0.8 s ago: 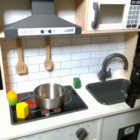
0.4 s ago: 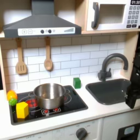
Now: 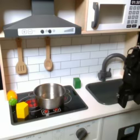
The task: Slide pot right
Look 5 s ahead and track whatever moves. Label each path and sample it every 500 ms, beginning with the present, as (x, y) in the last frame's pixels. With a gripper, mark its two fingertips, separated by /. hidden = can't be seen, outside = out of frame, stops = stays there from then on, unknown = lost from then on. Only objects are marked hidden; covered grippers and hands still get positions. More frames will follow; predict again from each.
silver metal pot: (50, 96) (50, 96) (50, 96) (50, 96) (50, 96) (50, 96) (50, 96) (50, 96) (50, 96) (50, 96) (56, 96)
gripper: (123, 106)/(135, 103) (108, 99)/(119, 96) (94, 93)/(105, 90) (81, 88)/(92, 85) (70, 85)/(81, 83) (60, 85)/(70, 83) (51, 87)/(62, 84) (48, 91)/(59, 89) (46, 95)/(57, 93) (47, 98)/(58, 96) (53, 99)/(64, 96)

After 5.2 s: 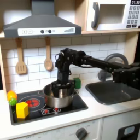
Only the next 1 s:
silver metal pot: (58, 95) (65, 96) (68, 96)
gripper: (57, 97)/(68, 95) (64, 95)/(75, 93) (70, 90)/(81, 88)

